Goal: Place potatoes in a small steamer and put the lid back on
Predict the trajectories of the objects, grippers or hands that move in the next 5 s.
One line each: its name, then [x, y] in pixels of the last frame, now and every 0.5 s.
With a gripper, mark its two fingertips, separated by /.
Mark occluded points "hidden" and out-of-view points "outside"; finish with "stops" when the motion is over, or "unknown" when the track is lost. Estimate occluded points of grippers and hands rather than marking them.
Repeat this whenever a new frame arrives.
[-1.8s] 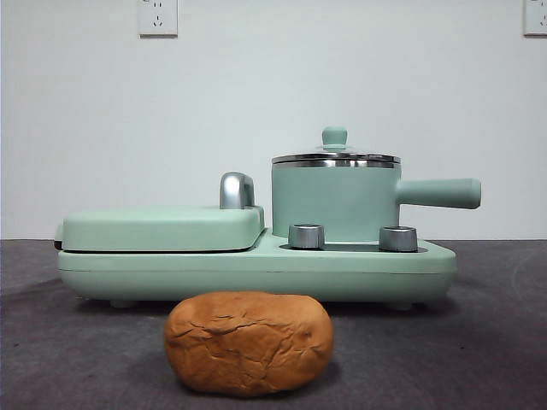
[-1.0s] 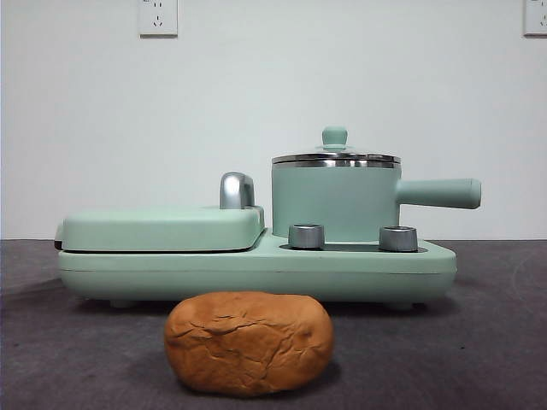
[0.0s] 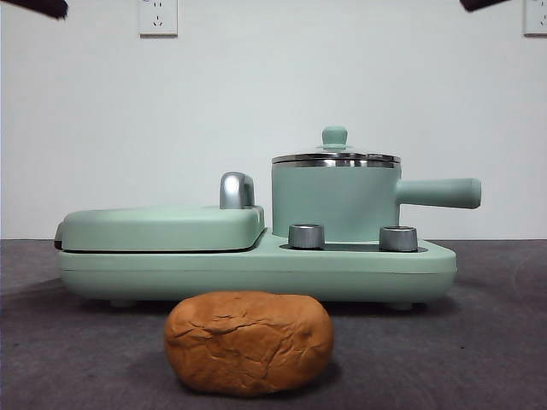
glass lid with green knob: [336, 153] [336, 153] [336, 153] [336, 153] [336, 153] [336, 153] [336, 153] [335, 152] [335, 152] [331, 146] [299, 94]
left gripper: [62, 17]/[67, 9] [83, 29]/[94, 11] [130, 6]/[138, 2] [225, 56]/[246, 47] [305, 100]/[336, 88] [327, 127]/[358, 118] [323, 142]/[355, 136] [327, 145]/[353, 141] [331, 144]/[351, 141] [327, 136]/[348, 134] [297, 83]/[318, 79]
right gripper: [462, 3]/[469, 10] [466, 44]/[485, 48] [468, 49]/[491, 49] [466, 47]/[490, 49] [465, 45]/[490, 50] stops

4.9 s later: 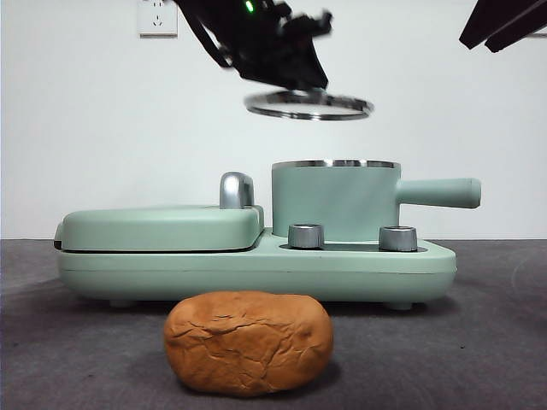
glass lid with green knob: [309, 99] [231, 58] [142, 30] [85, 20] [83, 10] [85, 6] [86, 6] [89, 3] stops
brown potato: [249, 343] [249, 343] [249, 343] [249, 343] [249, 343] [249, 343] [267, 337] [317, 175] [342, 99] [337, 152] [338, 184]
left gripper: [306, 88]/[327, 85] [233, 45]/[256, 40] [149, 15]/[177, 8] outside outside outside outside outside outside outside outside
right gripper: [465, 45]/[491, 50] [449, 29]/[466, 44] [421, 27]/[430, 51] [330, 151]/[340, 165] [274, 270]/[286, 277] [262, 354]/[280, 335] [285, 346]/[301, 326] [317, 174]/[351, 165] [332, 93]/[373, 91] [325, 146]/[358, 143] [320, 163]/[355, 164]

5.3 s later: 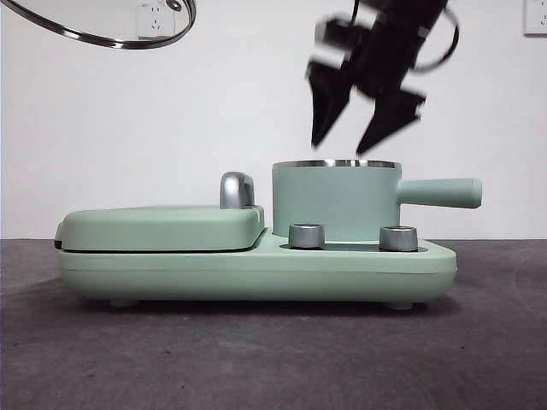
glass lid with green knob: [91, 2] [91, 2] [106, 8] [184, 36] [283, 75] [319, 110] [340, 136] [335, 147] [333, 149] [335, 150] [336, 152]
left gripper: outside outside outside [184, 23]/[210, 13] [276, 64]/[299, 56] [314, 99]/[335, 93] [337, 125]/[358, 120] [330, 137]/[351, 134] [328, 142]/[350, 138] stops
right gripper: [315, 146]/[358, 154] [376, 38]/[421, 53] [456, 70]/[507, 88] outside outside outside outside outside outside outside outside

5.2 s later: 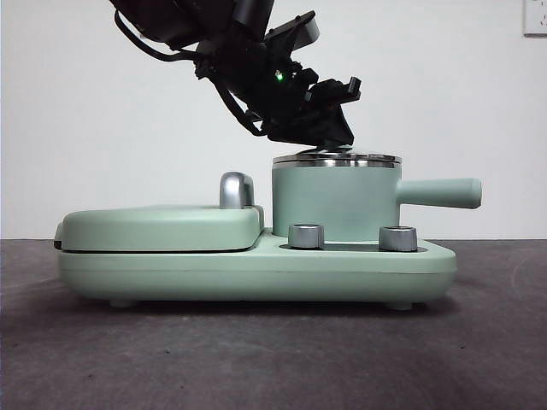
left gripper: [332, 145]/[353, 141] [304, 126]/[335, 119] [253, 102]/[285, 86] [171, 108]/[207, 88] [87, 122]/[119, 105] [51, 123]/[65, 115] [54, 112]/[64, 103] [51, 102]/[60, 93] outside outside outside
right gripper: outside outside outside [485, 110]/[520, 132] [424, 136]/[462, 154] [407, 136]/[421, 143] [400, 127]/[409, 136] [400, 124]/[408, 133] [399, 123]/[408, 132] [399, 122]/[407, 132] [418, 102]/[426, 110]

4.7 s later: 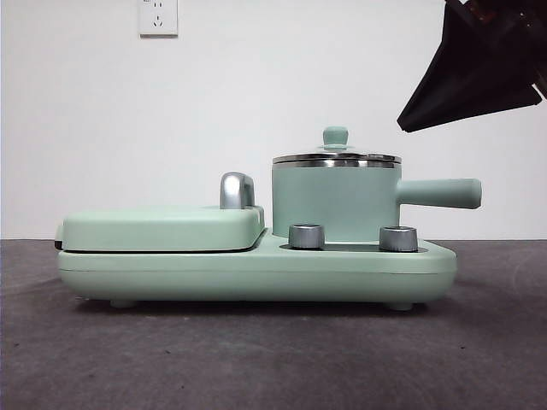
right gripper: [398, 122]/[407, 132] [431, 89]/[438, 97] [521, 84]/[527, 91] outside outside outside outside outside outside outside outside

